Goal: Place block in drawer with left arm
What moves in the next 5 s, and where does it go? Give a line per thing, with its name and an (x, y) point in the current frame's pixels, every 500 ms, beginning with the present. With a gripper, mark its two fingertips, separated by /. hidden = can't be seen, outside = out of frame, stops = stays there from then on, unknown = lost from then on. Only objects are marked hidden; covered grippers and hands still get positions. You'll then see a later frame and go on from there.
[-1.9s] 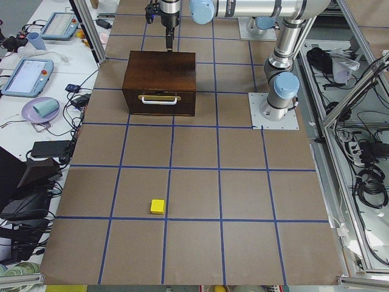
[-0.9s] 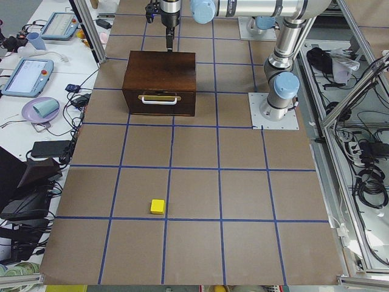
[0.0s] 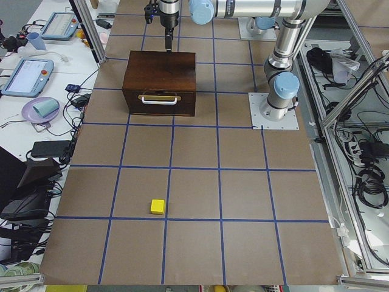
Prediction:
robot's left gripper: (169, 54)/(170, 41) (164, 62)/(165, 49) (158, 84)/(161, 69) (156, 98)/(159, 82) (154, 109)/(157, 92) (153, 115)/(155, 97) (153, 117)/(155, 99) (155, 118)/(156, 101) (157, 119)/(158, 101) (159, 119)/(159, 102) (159, 122)/(160, 105)

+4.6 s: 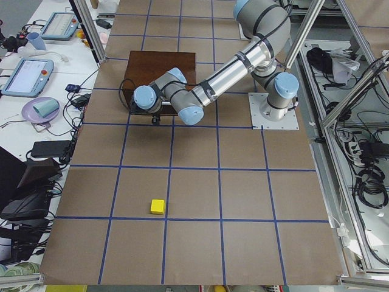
wooden drawer with white handle: (159, 97) (159, 98) (159, 99) (159, 100) (159, 101) (159, 102) (159, 103) (159, 104) stops
robot's left gripper: (159, 120)/(159, 102) (159, 122)/(160, 105) (159, 125)/(160, 108) (159, 127)/(160, 110) (159, 130)/(160, 112) (159, 131)/(160, 113) (159, 131)/(160, 113) (159, 133)/(161, 116) (159, 135)/(161, 117) (160, 137)/(161, 120) (160, 139)/(161, 121)

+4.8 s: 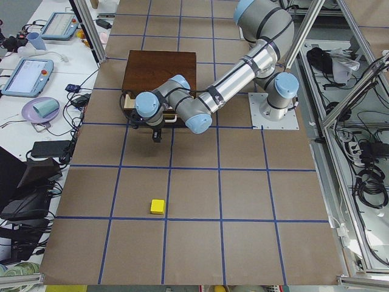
robot's left gripper: (160, 138)/(161, 120) (159, 140)/(161, 122) (160, 142)/(162, 125) (159, 142)/(161, 125) (155, 148)/(157, 130) (153, 165)/(155, 146) (154, 182)/(156, 163) (153, 198)/(157, 178) (154, 211)/(158, 191) (152, 216)/(158, 197) (153, 215)/(158, 199)

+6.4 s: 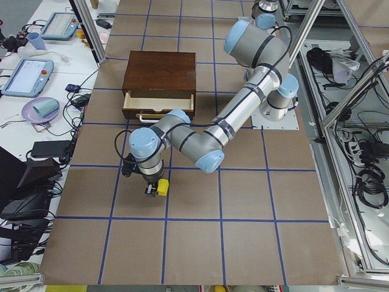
yellow block: (161, 187) (165, 161) (164, 134) (163, 111) (163, 106) (162, 101) stops
robot's left gripper: (156, 195)/(160, 183) (160, 168)/(164, 157) (159, 140)/(161, 129) (160, 116)/(162, 106) (161, 102)/(162, 93) (162, 103)/(162, 94) (160, 106)/(161, 98) (160, 108)/(160, 94) (161, 102)/(162, 88) (170, 84)/(171, 70) (178, 74)/(178, 60)

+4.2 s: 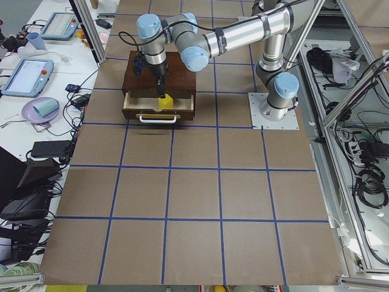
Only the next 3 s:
robot's left gripper: (164, 96)/(165, 82) (174, 79)/(174, 65) (179, 72)/(179, 58) (178, 59)/(177, 46) (179, 50)/(178, 38) stops

